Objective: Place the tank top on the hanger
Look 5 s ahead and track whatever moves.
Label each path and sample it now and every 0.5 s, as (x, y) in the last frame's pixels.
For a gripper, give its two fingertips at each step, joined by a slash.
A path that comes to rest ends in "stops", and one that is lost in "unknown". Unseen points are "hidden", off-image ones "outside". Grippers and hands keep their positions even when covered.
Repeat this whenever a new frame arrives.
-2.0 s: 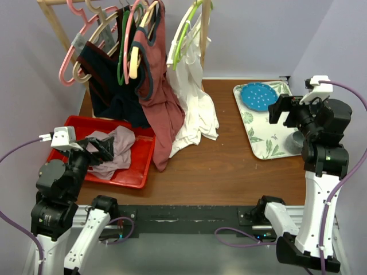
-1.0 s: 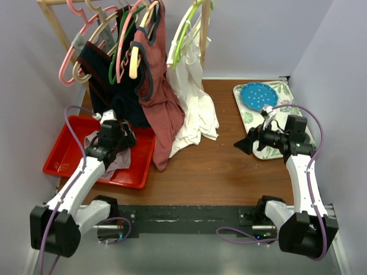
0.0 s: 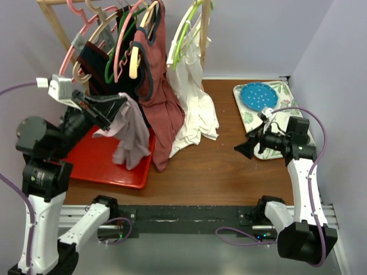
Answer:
mauve tank top: (127, 131) (179, 133) (240, 166) (213, 170) (209, 172) (210, 171) (218, 158) (210, 159) (212, 164) stops
robot's left gripper: (126, 96)/(126, 96) (200, 80)/(200, 80) (223, 115)/(223, 115) (162, 154)/(176, 160) (192, 166)/(204, 177) (187, 173)/(199, 183) (180, 165)/(192, 175) (165, 159)/(178, 168) (186, 182)/(199, 191) (202, 191)/(213, 196) (202, 195)/(202, 195)
robot's right gripper: (235, 147)/(245, 135) (238, 147)/(246, 127) (246, 145)/(261, 129) (246, 166)/(253, 148) (239, 182)/(241, 165) (246, 171)/(246, 170) (247, 96)/(247, 96) (224, 182)/(220, 166) (218, 153)/(226, 139) (206, 153)/(214, 141) (214, 138)/(214, 137)

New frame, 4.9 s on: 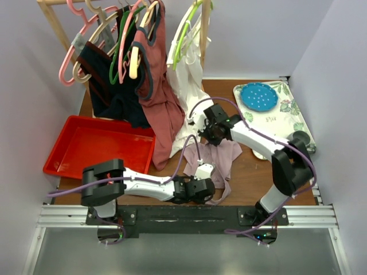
mauve tank top: (213, 166) (214, 154) (211, 163) (210, 166) (210, 166) (210, 166) (210, 165) (210, 163) (209, 153) (206, 161) (203, 170)
robot's left gripper: (203, 195)/(203, 195) (183, 166)/(183, 166) (171, 175)/(181, 182) (135, 113)/(157, 124) (135, 83)/(165, 93) (174, 149)/(190, 163) (181, 176)/(195, 186) (184, 179)/(184, 179) (186, 149)/(187, 150) (179, 155)/(181, 157) (171, 173)/(184, 182)
robot's right gripper: (212, 141)/(212, 141) (242, 118)/(245, 116) (246, 164)/(256, 151) (220, 158)/(225, 144) (222, 157)/(230, 143) (230, 168)/(234, 152) (227, 171)/(229, 160) (231, 150)/(231, 150) (240, 113)/(241, 112) (240, 132)/(240, 132) (229, 166)/(236, 150)

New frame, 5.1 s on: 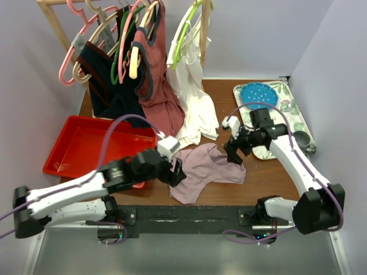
pink hanger with wavy bar: (128, 38) (128, 38) (128, 38) (129, 38) (129, 37) (129, 37) (128, 37) (130, 36) (125, 34) (116, 41) (97, 48)
robot's left gripper: (173, 166)/(185, 176) (118, 85)/(143, 89) (119, 41)/(137, 41) (120, 41)/(129, 40) (120, 43)/(129, 41) (121, 47)/(131, 46) (123, 52)/(131, 52) (130, 52)/(131, 52) (122, 49)/(124, 49) (114, 60)/(116, 60) (96, 83)/(99, 83)

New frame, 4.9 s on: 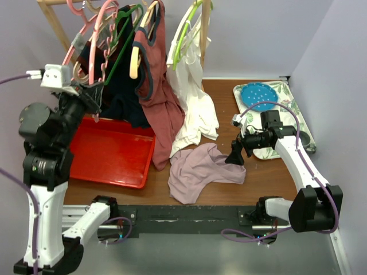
pink hanger with wavy bar: (102, 49) (104, 50) (131, 54) (151, 58) (136, 51) (119, 51) (123, 48) (159, 75) (190, 126) (204, 156) (213, 155)
dark green hanger: (119, 44) (116, 44) (117, 44) (118, 44) (115, 44) (107, 45) (104, 46) stops
rust-red tank top on cream hanger: (158, 92) (158, 92) (158, 92) (158, 91) (154, 90) (148, 88) (145, 85) stops
robot's left gripper: (99, 81)/(101, 81) (94, 84)/(96, 84) (128, 80)/(129, 80) (145, 76)/(146, 77) (130, 66)/(132, 66) (110, 64)/(112, 63) (118, 66)/(120, 66) (130, 94)/(132, 95) (173, 145)/(174, 146) (182, 157)/(182, 158) (179, 152)/(182, 158)
robot's right gripper: (225, 161)/(231, 147) (225, 161)/(231, 147) (225, 161)/(232, 148) (226, 161)/(232, 147) (226, 161)/(232, 147) (226, 162)/(232, 149) (227, 162)/(232, 149) (234, 152)/(238, 131) (235, 146)/(239, 120) (224, 160)/(224, 141) (226, 154)/(226, 152)

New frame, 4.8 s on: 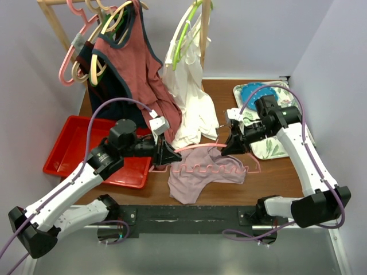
pink hanger with wavy bar: (206, 159) (227, 149) (246, 139) (244, 142) (245, 147) (240, 151) (236, 157) (236, 161) (231, 167) (222, 166) (213, 169)
robot's left gripper: (181, 157)/(182, 158) (164, 157)/(175, 166) (197, 188)/(206, 198) (194, 194)/(200, 201) (195, 191)/(195, 191) (170, 158)/(170, 158) (170, 151)/(170, 151) (173, 147)/(173, 147) (174, 142)/(174, 142) (179, 146)/(179, 146) (180, 155)/(180, 155)
robot's right gripper: (221, 152)/(221, 151) (254, 143)/(255, 141) (254, 138)/(255, 137) (251, 140)/(253, 138) (251, 141)/(252, 139) (246, 151)/(247, 149) (245, 156)/(246, 154) (244, 158)/(244, 156) (235, 165)/(235, 163) (229, 163)/(229, 161) (226, 162)/(226, 160)

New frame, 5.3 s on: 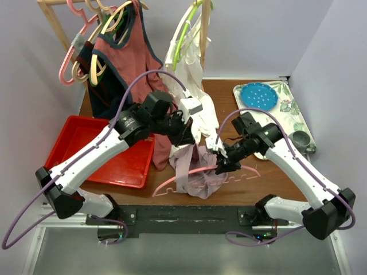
mauve tank top: (198, 170) (201, 171) (201, 171) (201, 171) (201, 171) (199, 168) (196, 167) (195, 163) (203, 157) stops
pink hanger with wavy bar: (206, 177) (206, 172) (206, 168) (203, 167) (194, 164) (191, 141) (185, 132) (181, 133) (190, 149) stops
robot's left gripper: (195, 142)/(195, 142) (162, 129)/(174, 149) (184, 151)/(186, 173) (187, 163)/(188, 174) (179, 171)/(180, 173) (179, 157)/(180, 158) (175, 148)/(176, 149) (169, 148)/(170, 149) (170, 164)/(171, 166) (171, 161)/(172, 163) (176, 158)/(177, 159)
robot's right gripper: (216, 172)/(215, 170) (217, 167)/(217, 165) (216, 163)/(216, 161) (216, 163)/(216, 161) (220, 156)/(223, 135) (217, 184)/(216, 164) (206, 178)/(208, 160) (218, 156)/(219, 155) (240, 119)/(240, 119) (241, 113)/(241, 113) (230, 117)/(230, 117)

